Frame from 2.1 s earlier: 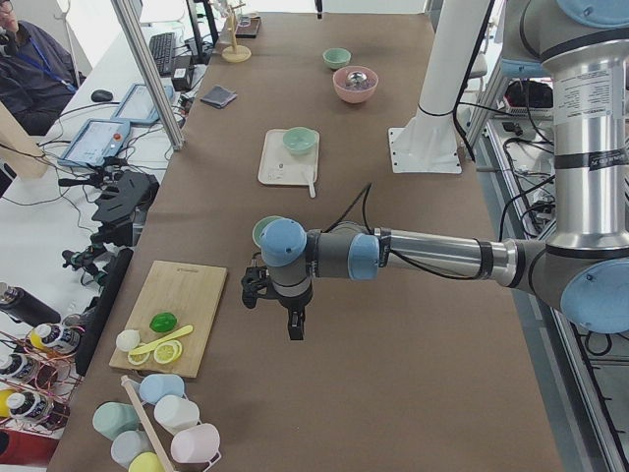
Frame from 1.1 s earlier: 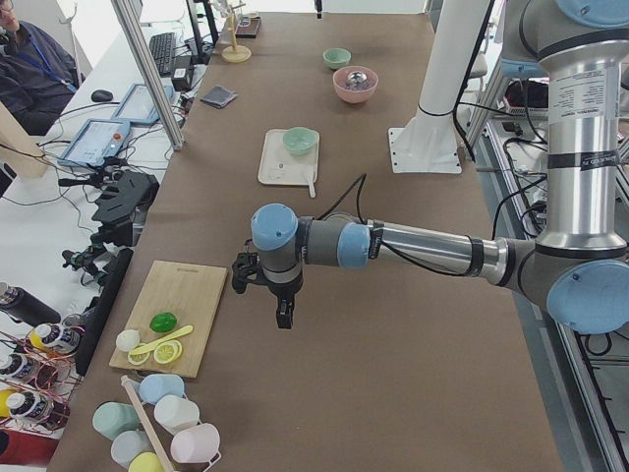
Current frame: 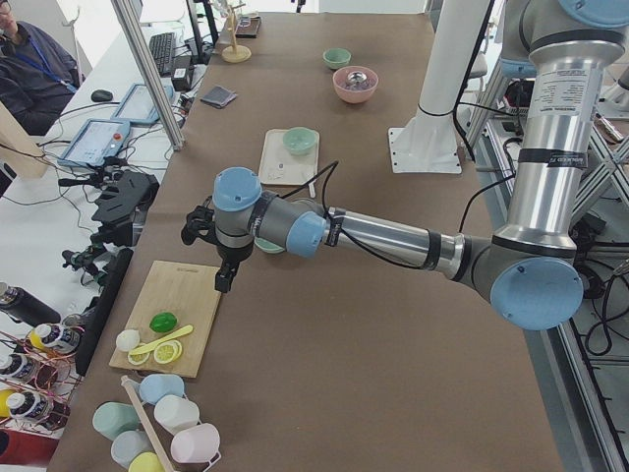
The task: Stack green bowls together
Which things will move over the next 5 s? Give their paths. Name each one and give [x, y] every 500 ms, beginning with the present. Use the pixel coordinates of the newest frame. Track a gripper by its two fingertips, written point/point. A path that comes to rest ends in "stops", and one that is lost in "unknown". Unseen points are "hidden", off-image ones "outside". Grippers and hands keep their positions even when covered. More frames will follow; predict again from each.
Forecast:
green bowl: [272, 234] [272, 234] [272, 234] [272, 234] [272, 234] [272, 234] [272, 234] [272, 232] [273, 218] [277, 181] [282, 148]
robot's left gripper: [227, 288]/[242, 258] [210, 284]/[228, 255] [219, 269]/[235, 242] [238, 261]/[248, 235] [250, 258]/[258, 235] [262, 256]/[269, 238] [265, 258]/[271, 243] [265, 256]/[268, 248] [266, 236]/[266, 235] [266, 191]/[266, 190] [281, 161]/[281, 160]
robot's right gripper: [296, 13]/[291, 4] [292, 26]/[289, 18] [294, 37]/[293, 29] [304, 36]/[304, 27] [309, 33]/[309, 24] stops

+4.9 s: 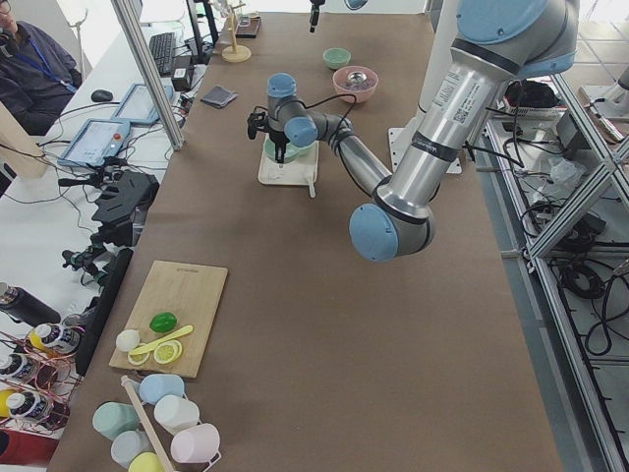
green bowl: [281, 148] [286, 143] [292, 137] [297, 131] [298, 133] stops
robot's left gripper: [280, 164]/[280, 163] [291, 144]/[291, 144] [298, 140]/[298, 139] [299, 142]/[299, 141] [300, 145]/[300, 144] [300, 146]/[300, 145] [300, 147]/[300, 146] [299, 148]/[299, 147] [299, 149]/[299, 148] [298, 148]/[298, 146] [298, 151]/[298, 139]

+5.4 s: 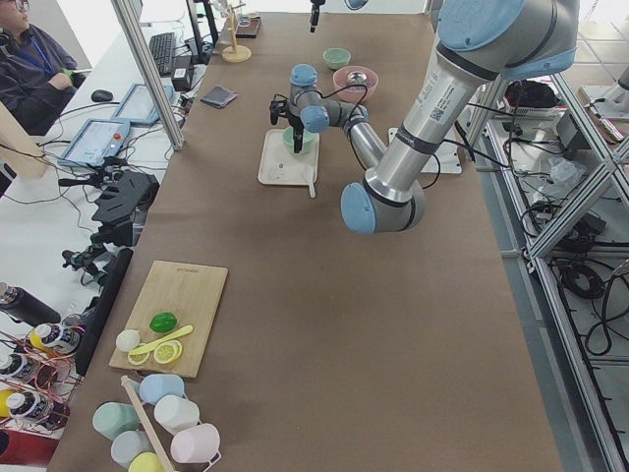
robot's left gripper: [296, 153]/[297, 134] [285, 169]/[289, 151] [249, 220]/[263, 200] [241, 284]/[258, 257] [254, 309]/[268, 279] [255, 309]/[268, 279] [259, 311]/[272, 281] stops
robot's right gripper: [310, 33]/[310, 24] [312, 33]/[311, 24] [317, 33]/[317, 24] [326, 34]/[326, 26] [329, 45]/[329, 36] [332, 52]/[332, 44] [335, 53]/[334, 48] stops

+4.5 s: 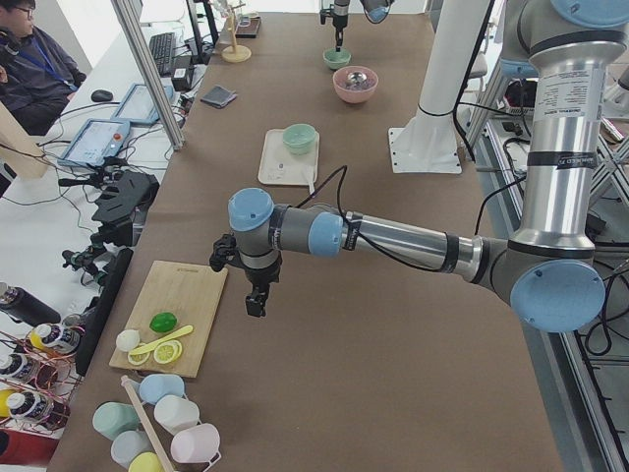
green bowl: [336, 59] [327, 54] [318, 49] [306, 61] [294, 78] [292, 99] [298, 116] [298, 120] [299, 124] stops
robot's left gripper: [262, 313]/[275, 283] [261, 313]/[274, 283] [262, 315]/[275, 285] [270, 322]/[282, 291] [274, 327]/[286, 296] [284, 336]/[294, 304] [291, 342]/[300, 310] stops
robot's right gripper: [336, 52]/[336, 49] [335, 51]/[335, 51] [323, 44]/[323, 44] [293, 37]/[293, 37] [288, 62]/[288, 61] [296, 92]/[297, 92] [301, 109]/[301, 108] [299, 114]/[299, 113] [299, 114]/[300, 114] stops

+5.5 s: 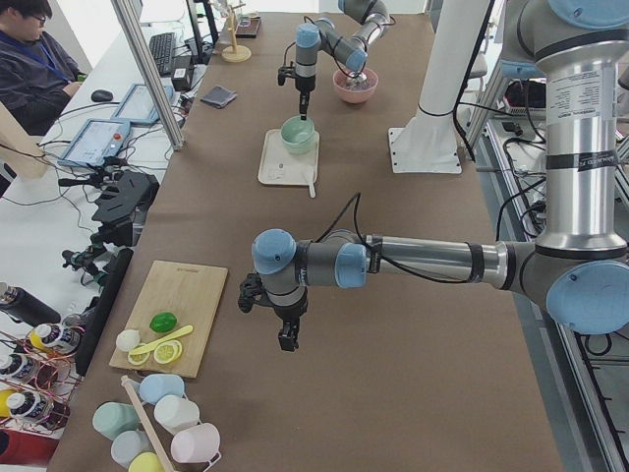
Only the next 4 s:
robot's right gripper: [302, 120]/[303, 115] [298, 117]/[300, 105] [288, 106]/[290, 94] [278, 84]/[278, 71] [280, 49]/[278, 38] [310, 22]/[307, 11] [323, 18]/[321, 7] stops

